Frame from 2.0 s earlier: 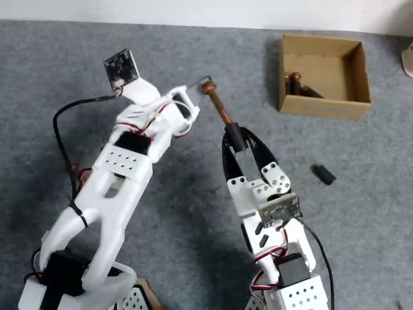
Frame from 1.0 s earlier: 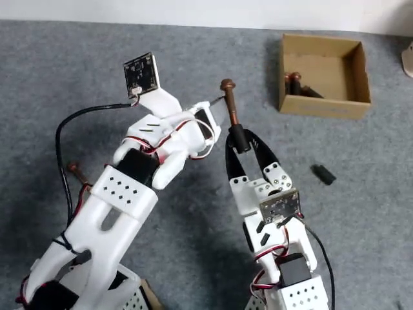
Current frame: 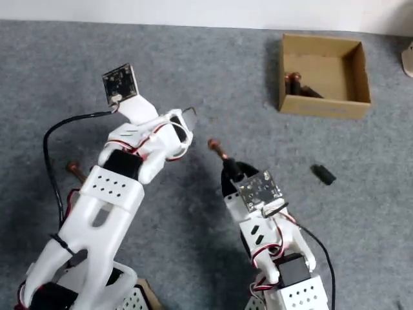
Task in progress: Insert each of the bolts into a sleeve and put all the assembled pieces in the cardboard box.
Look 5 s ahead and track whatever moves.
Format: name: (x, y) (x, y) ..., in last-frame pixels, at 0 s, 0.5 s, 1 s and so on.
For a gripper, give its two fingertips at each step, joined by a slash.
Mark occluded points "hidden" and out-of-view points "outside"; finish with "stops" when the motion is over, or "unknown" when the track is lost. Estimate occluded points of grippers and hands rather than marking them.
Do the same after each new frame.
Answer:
copper bolt: (221, 153) (232, 189) (239, 194) (243, 197) stops
left gripper: (187, 112)/(194, 109) (181, 110)/(188, 108) (176, 121)/(184, 118) (172, 131)/(180, 128) (169, 136)/(177, 134) (167, 138)/(175, 136) (165, 140)/(173, 138) (164, 141)/(172, 139) (164, 141)/(172, 139) (160, 162)/(178, 160) (162, 183)/(186, 175)
right gripper: (225, 169)/(238, 163) (236, 205)/(248, 198) (246, 213)/(258, 205) (253, 219)/(264, 210) (256, 221)/(267, 212) (259, 224)/(270, 214) (263, 226)/(273, 216) (264, 228)/(274, 218) (262, 229)/(271, 218) (270, 221)/(281, 212) (278, 212)/(291, 206)

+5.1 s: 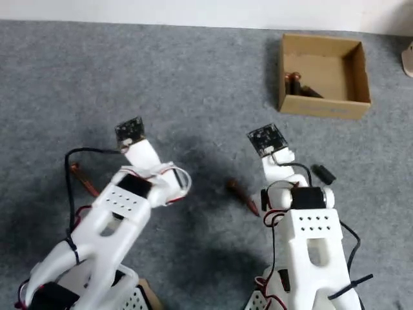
copper bolt: (243, 197) (243, 197) (243, 197) (243, 197) (243, 197) (243, 197) (243, 197) (247, 192) (248, 190) stops
left gripper: (163, 187)/(188, 177) (166, 189)/(187, 179) (168, 192)/(186, 181) (186, 193)/(204, 181) (204, 194)/(222, 181) (219, 196)/(236, 184) (229, 200)/(246, 189) (236, 192)/(252, 181) (233, 185)/(249, 176) (228, 183)/(243, 173) (226, 181)/(241, 172)
right gripper: (279, 210)/(293, 204) (288, 205)/(302, 201) (297, 200)/(312, 198) (300, 187)/(314, 187) (302, 173)/(316, 175) (303, 168)/(318, 170) (308, 167)/(322, 169) (306, 172)/(321, 172) stops

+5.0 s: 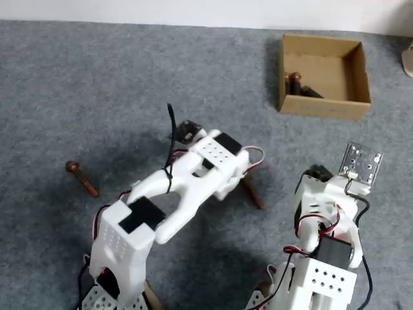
copper bolt: (250, 189) (250, 189) (252, 188) (255, 186) (252, 192) (247, 199) (245, 203) stops
black sleeve: (313, 176) (305, 176) (309, 175) (315, 174) (316, 174) (316, 174) (310, 174) (301, 176) (299, 179) (297, 183) (296, 185)
left gripper: (226, 181)/(241, 172) (221, 175)/(237, 166) (229, 175)/(244, 167) (239, 175)/(253, 168) (224, 173)/(238, 164) (202, 171)/(218, 158) (192, 180)/(213, 164) (200, 199)/(228, 179) (210, 203)/(237, 184) (222, 201)/(246, 185) (231, 199)/(253, 186)
right gripper: (306, 172)/(321, 172) (298, 172)/(313, 173) (302, 170)/(316, 172) (308, 169)/(322, 170) (309, 169)/(323, 169) (309, 169)/(323, 169) (303, 169)/(318, 170) (293, 171)/(308, 172) (292, 175)/(306, 176) (290, 179)/(304, 179) (288, 181)/(303, 181)

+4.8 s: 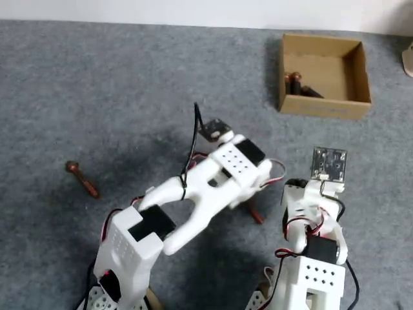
copper bolt: (246, 203) (248, 203) (248, 203) (245, 205) (242, 207) (238, 198) (219, 174) (213, 154) (210, 136) (207, 122) (207, 126)
black sleeve: (296, 185) (296, 185) (296, 185) (296, 185) (296, 186) (296, 186) (296, 185) (281, 183) (262, 180) (247, 179) (248, 183)
left gripper: (229, 200)/(251, 187) (234, 198)/(254, 186) (234, 198)/(249, 189) (232, 198)/(244, 191) (230, 198)/(239, 192) (227, 188)/(235, 183) (208, 165)/(217, 159) (204, 143)/(212, 140) (203, 123)/(212, 122) (203, 108)/(212, 108) (203, 110)/(212, 110)
right gripper: (288, 181)/(303, 181) (288, 181)/(303, 181) (288, 181)/(303, 181) (288, 181)/(303, 182) (288, 182)/(303, 183) (288, 182)/(303, 182) (289, 180)/(304, 182) (274, 178)/(289, 178) (255, 175)/(270, 174) (240, 174)/(254, 171) (240, 178)/(255, 176)

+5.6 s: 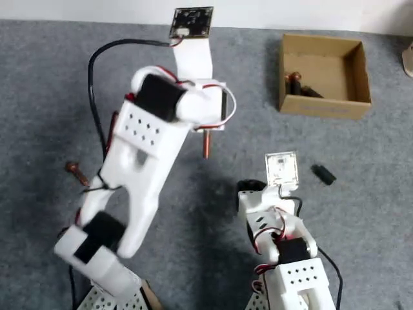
copper bolt: (206, 131) (216, 131) (226, 130) (222, 141) (219, 141) (219, 132) (220, 126) (224, 130) (228, 134) (234, 141) (242, 150)
black sleeve: (249, 188) (244, 184) (239, 180) (239, 165) (237, 158) (235, 158) (234, 158) (235, 159) (236, 160) (238, 160) (244, 161)
left gripper: (202, 112)/(212, 112) (211, 114)/(221, 114) (219, 115)/(231, 115) (213, 127)/(226, 126) (209, 126)/(223, 125) (209, 115)/(223, 115) (211, 107)/(224, 108) (215, 112)/(229, 113) (220, 118)/(234, 117) (226, 126)/(240, 126) (229, 134)/(249, 137)
right gripper: (241, 183)/(256, 181) (236, 178)/(251, 175) (231, 172)/(246, 169) (229, 157)/(244, 152) (228, 150)/(242, 144) (225, 150)/(240, 144) (223, 151)/(238, 145) (225, 151)/(239, 145) (226, 151)/(240, 146) (229, 150)/(244, 145) (237, 150)/(252, 145)

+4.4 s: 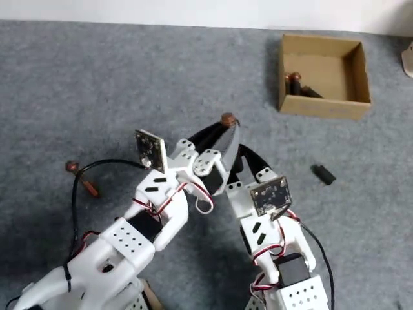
copper bolt: (231, 138) (241, 149) (253, 152) (269, 158) (284, 152) (302, 107) (309, 81) (301, 63) (296, 59) hidden hidden
black sleeve: (236, 160) (243, 161) (254, 161) (267, 164) (280, 157) (300, 112) hidden hidden hidden hidden hidden
left gripper: (224, 122)/(237, 121) (229, 133)/(247, 136) (226, 137)/(261, 156) (221, 142)/(275, 182) (218, 148)/(276, 186) (214, 148)/(273, 184) stops
right gripper: (226, 151)/(241, 146) (236, 149)/(251, 145) (246, 149)/(262, 146) (259, 154)/(275, 152) (274, 151)/(289, 150) (294, 108)/(308, 108) (301, 83)/(315, 83) (294, 67)/(308, 66) (289, 64)/(304, 63) (285, 69)/(310, 67) (281, 67)/(311, 65)

